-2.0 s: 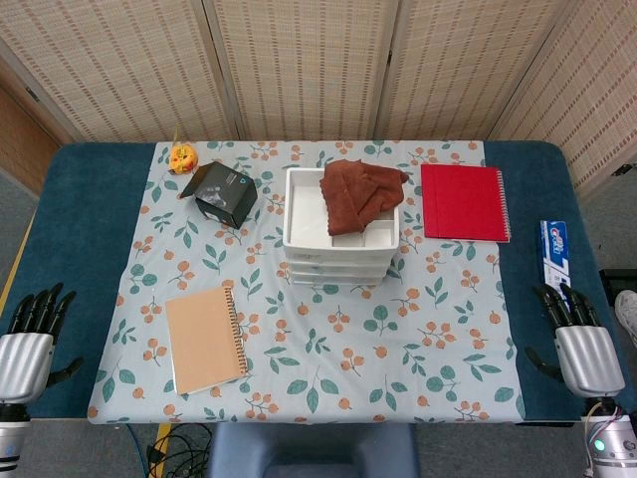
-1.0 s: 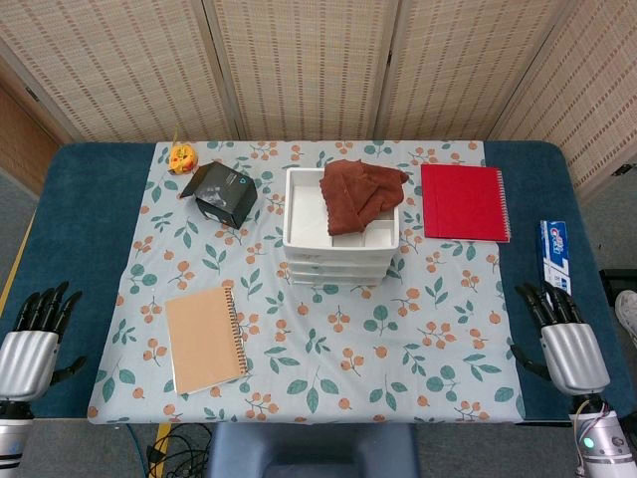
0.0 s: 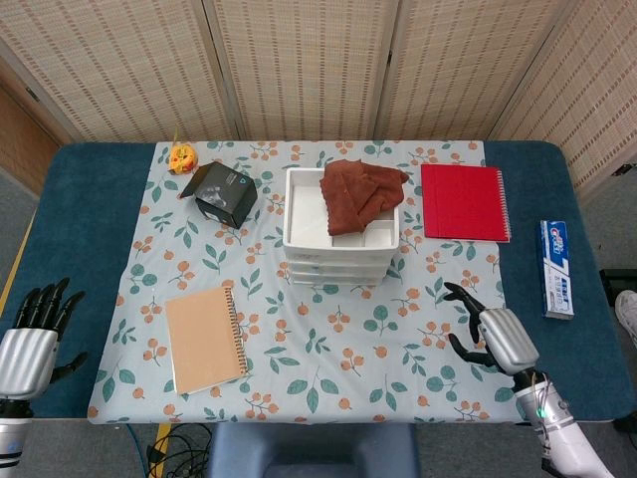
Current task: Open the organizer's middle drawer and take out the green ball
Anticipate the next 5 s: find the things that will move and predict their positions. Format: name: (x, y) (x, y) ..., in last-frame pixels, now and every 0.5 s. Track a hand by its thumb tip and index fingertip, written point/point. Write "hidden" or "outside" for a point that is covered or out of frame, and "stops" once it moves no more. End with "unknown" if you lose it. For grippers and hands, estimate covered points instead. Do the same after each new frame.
clear plastic drawer: (338, 244) (338, 244) (338, 244) (338, 244) (338, 244) (338, 243) (337, 244) (335, 251) (334, 262) stops
right robot hand: (450, 336)/(445, 284) (402, 326)/(394, 281) (366, 325)/(358, 280) (346, 317)/(338, 274) (336, 315)/(328, 273) (331, 313)/(322, 271) (329, 312)/(318, 273) (330, 318)/(317, 281) (332, 330)/(318, 293) (337, 342)/(324, 298) (350, 331)/(335, 286)

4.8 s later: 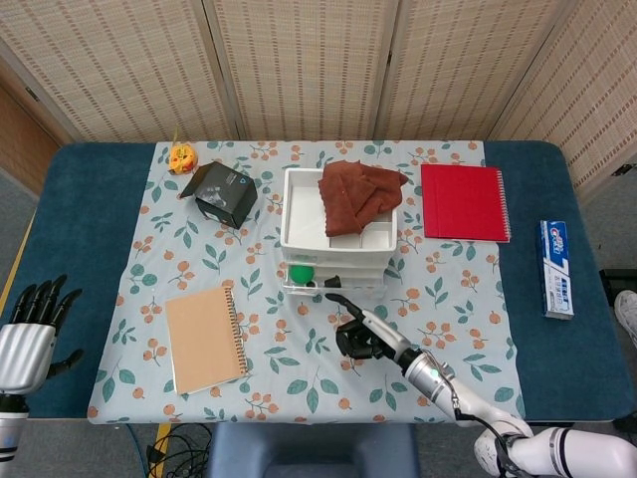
green ball: (301, 272) (301, 272) (300, 282) (298, 293) (300, 304) stops
clear plastic drawer: (334, 265) (334, 265) (333, 274) (332, 285) (332, 296) stops
right robot hand: (341, 343)/(325, 296) (363, 314)/(349, 271) (364, 324)/(346, 290) (365, 336)/(342, 309) (364, 341)/(342, 320) (369, 334)/(349, 302) (356, 318)/(338, 294) (339, 316)/(320, 293) (325, 317)/(301, 291) (318, 317)/(292, 290) (311, 318)/(289, 290)

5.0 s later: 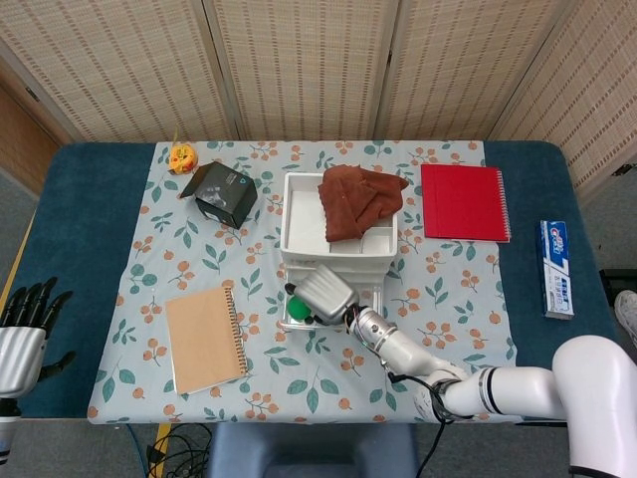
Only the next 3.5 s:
green ball: (299, 307) (299, 307) (296, 305) (303, 296) (385, 303) (417, 309) (392, 307) (392, 293)
left robot hand: (75, 353)/(72, 293) (73, 354)/(70, 293) (72, 353)/(69, 293) (77, 351)/(75, 291) (92, 347)/(92, 286) (98, 346)/(98, 286) (93, 348)/(93, 288) (98, 347)/(98, 286)
right robot hand: (311, 318)/(289, 290) (307, 319)/(288, 291) (304, 318)/(286, 289) (313, 307)/(296, 282) (394, 316)/(383, 287) (425, 322)/(415, 294) (402, 317)/(388, 288) (434, 305)/(420, 261)

